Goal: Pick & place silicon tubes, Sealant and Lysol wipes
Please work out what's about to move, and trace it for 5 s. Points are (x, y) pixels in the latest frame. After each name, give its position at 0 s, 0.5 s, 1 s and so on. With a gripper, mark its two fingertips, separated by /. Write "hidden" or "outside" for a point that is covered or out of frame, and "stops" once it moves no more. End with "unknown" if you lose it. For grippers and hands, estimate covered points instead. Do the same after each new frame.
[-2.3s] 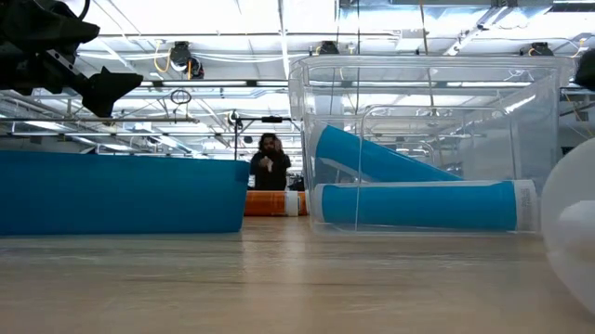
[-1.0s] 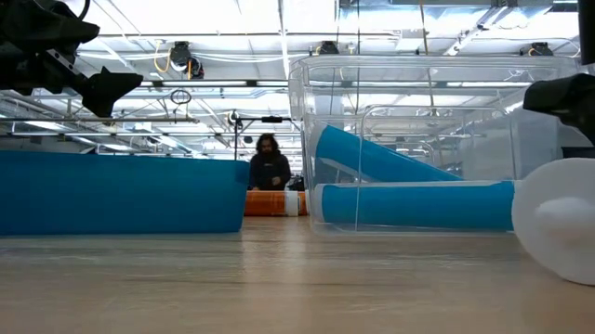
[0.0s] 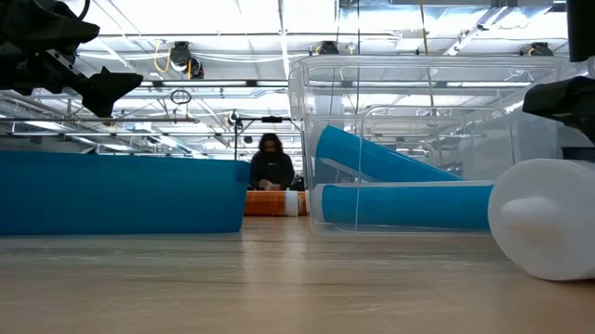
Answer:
blue sealant tube with white ends: (562, 219) (559, 219) (559, 219) (558, 221) hidden hidden hidden hidden (427, 112) (422, 103) (420, 103)
robot's right gripper: outside outside outside outside outside outside outside/(367, 6) (389, 85)/(385, 99) (395, 99)/(392, 114) (386, 86)/(383, 106) (378, 66)/(374, 89)

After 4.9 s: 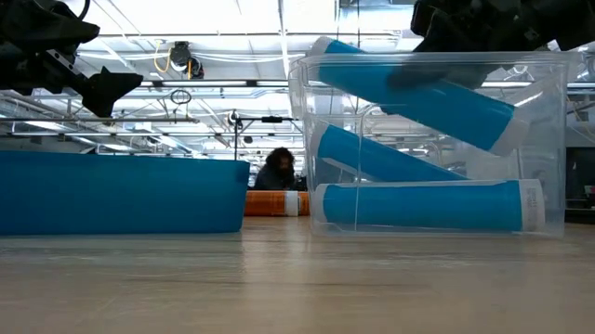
blue sealant tube with white ends: (417, 96) (428, 127) (437, 151) stops
robot's right gripper: (379, 69)/(376, 92) (375, 55)/(372, 86) outside/(366, 29) outside outside outside/(421, 26) (492, 17)/(451, 51) (506, 35)/(463, 62) (513, 67)/(469, 84) stops

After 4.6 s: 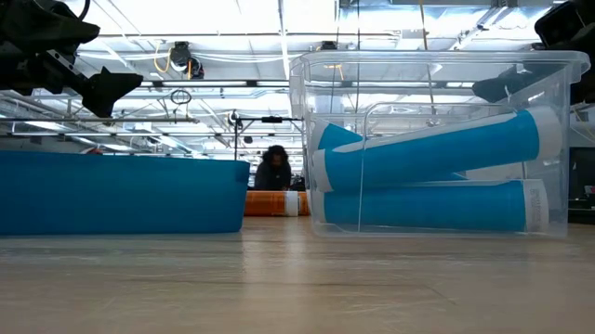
orange and white sealant tube: (232, 203) (232, 203) (232, 203) (232, 203) (232, 203) (232, 203) (232, 203) (224, 204) (206, 155) (168, 95) (110, 93)
robot's left gripper: (143, 73)/(98, 27) (143, 73)/(98, 27) (141, 43)/outside (154, 86)/(146, 52) (168, 102)/(182, 76) (241, 113)/(257, 108) (255, 183)/(267, 184) (237, 217)/(248, 222) (228, 200)/(233, 204) (198, 104)/(204, 102) (142, 137)/(143, 140)

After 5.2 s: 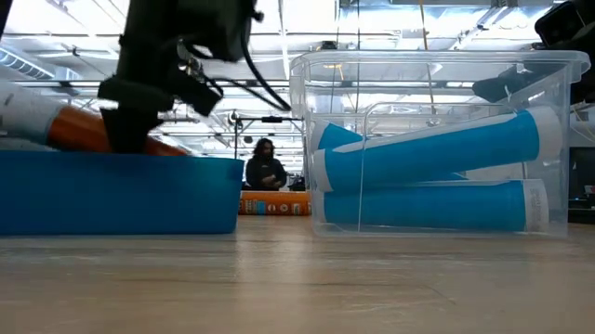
orange sealant tube with blue band: (262, 203) (262, 203) (262, 203) (262, 203) (262, 203) (262, 203) (225, 152) (183, 94) (141, 43) (105, 105) (105, 139)
robot's left gripper: (130, 176)/(128, 183) (144, 183)/(144, 201) (153, 169)/(155, 175) (243, 122)/(250, 127) (260, 145)/(268, 144) (257, 198)/(261, 201) (247, 208)/(248, 215) (216, 108)/(220, 112) (128, 72)/(131, 64) (69, 128)/(56, 129) (101, 168)/(88, 174)

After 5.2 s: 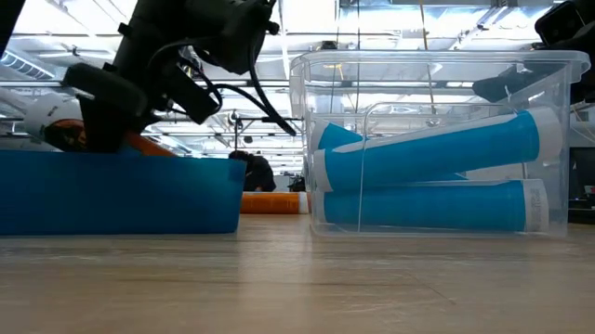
robot's left gripper: (115, 171)/(103, 179) (120, 169)/(111, 176) (108, 153)/(108, 154) (156, 121)/(156, 123) (220, 110)/(220, 110) (272, 98)/(276, 101) (286, 101)/(301, 100) (294, 94)/(314, 86) (300, 93)/(319, 78) (320, 89)/(336, 70) (349, 62)/(358, 33)

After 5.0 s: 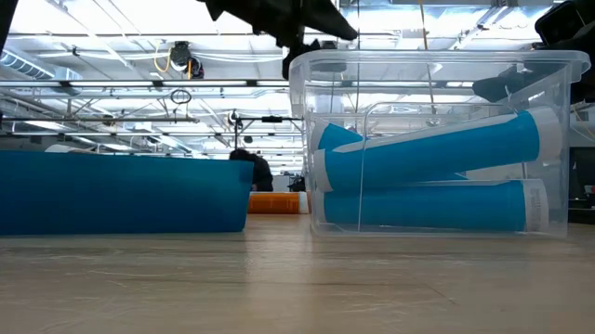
robot's left gripper: (349, 62)/(358, 33) (348, 32)/outside (309, 71)/(310, 29) (295, 35)/(297, 5) (261, 68)/(272, 64) (249, 127)/(263, 129) (256, 183)/(268, 185) (249, 195)/(259, 194) (261, 176)/(274, 179) (243, 185)/(257, 186) (235, 201)/(249, 199)

